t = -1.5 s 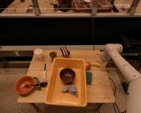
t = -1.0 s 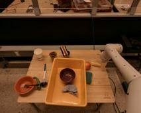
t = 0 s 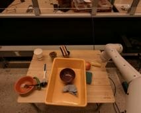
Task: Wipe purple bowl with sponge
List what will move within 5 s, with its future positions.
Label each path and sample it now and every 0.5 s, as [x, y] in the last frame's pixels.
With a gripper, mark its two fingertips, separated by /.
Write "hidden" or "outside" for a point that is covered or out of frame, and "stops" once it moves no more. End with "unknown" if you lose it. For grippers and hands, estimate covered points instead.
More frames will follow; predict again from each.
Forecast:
robot's right gripper: [100, 67]/[96, 55] [100, 67]/[96, 55] [102, 67]/[97, 55] [110, 70]/[100, 58] [112, 70]/[102, 58] [110, 72]/[97, 64] [108, 73]/[94, 69] [108, 73]/[94, 69] [109, 75]/[95, 71] [107, 76]/[94, 73] [103, 75]/[90, 72]

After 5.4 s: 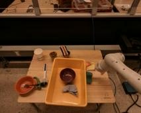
green sponge: [89, 78] [89, 78] [89, 78] [89, 78] [89, 78] [89, 78] [90, 79] [90, 80] [92, 80] [97, 77] [101, 70]
robot's right gripper: [99, 73]/[86, 70] [98, 74]/[85, 71] [98, 74]/[85, 71] [97, 75]/[85, 72] [97, 76]/[84, 73] [96, 76]/[85, 74] [93, 76]/[89, 75] [93, 76]/[89, 75] [94, 76]/[90, 75] [100, 75]/[96, 74] [108, 67]/[103, 65]

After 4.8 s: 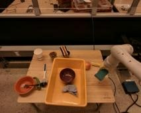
green sponge: [102, 74] [101, 63] [91, 56] [79, 56] [73, 58] [71, 59] [67, 60] [65, 62] [60, 67] [67, 69] [69, 69]
robot's right gripper: [105, 71]/[100, 69] [106, 59]/[105, 58] [93, 51]/[92, 51] [78, 53]/[77, 53] [75, 54]/[74, 54] [72, 56]/[71, 56] [71, 56]/[70, 56] [69, 58]/[68, 58] [64, 63]/[63, 63] [72, 66]/[71, 65] [73, 66]/[72, 65]

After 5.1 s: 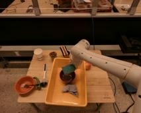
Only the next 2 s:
green sponge: [69, 69] [69, 71] [68, 71] [65, 72] [66, 75]
robot's right gripper: [73, 66]/[72, 66] [74, 69]/[73, 68] [72, 68]/[71, 68] [68, 69]/[68, 69] [69, 72]/[69, 71]

